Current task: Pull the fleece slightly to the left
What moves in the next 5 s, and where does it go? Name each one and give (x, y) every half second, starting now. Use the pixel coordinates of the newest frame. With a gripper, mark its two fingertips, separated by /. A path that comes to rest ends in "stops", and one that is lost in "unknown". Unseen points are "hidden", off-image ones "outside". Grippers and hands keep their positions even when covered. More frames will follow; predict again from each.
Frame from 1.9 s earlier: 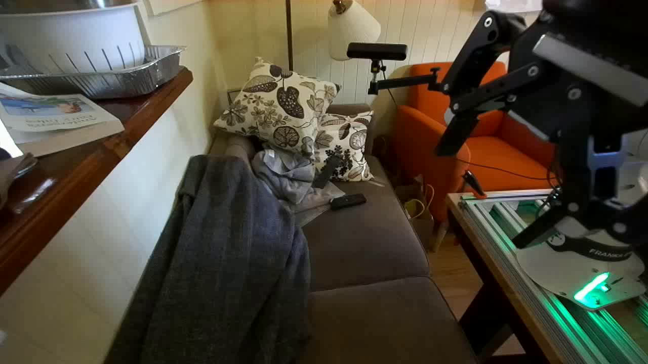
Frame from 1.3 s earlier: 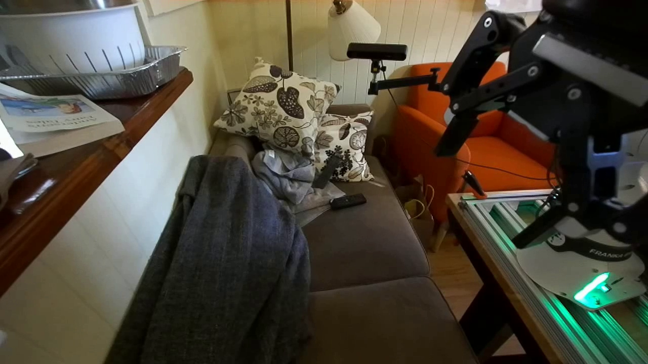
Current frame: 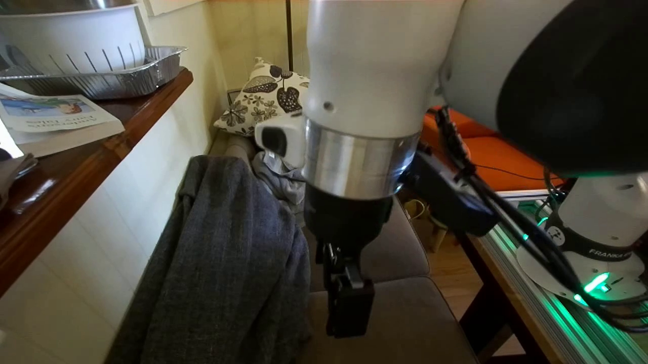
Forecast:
gripper: (323, 260)/(334, 323) (320, 333)/outside (325, 342)/outside (311, 363)/outside outside outside outside outside outside outside outside

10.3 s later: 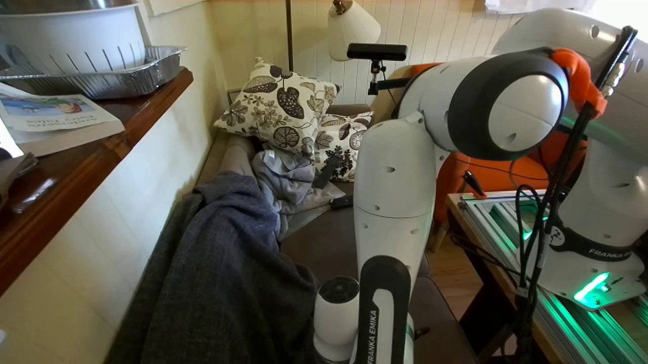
gripper: outside outside outside (320, 363)/outside outside outside outside outside outside outside outside

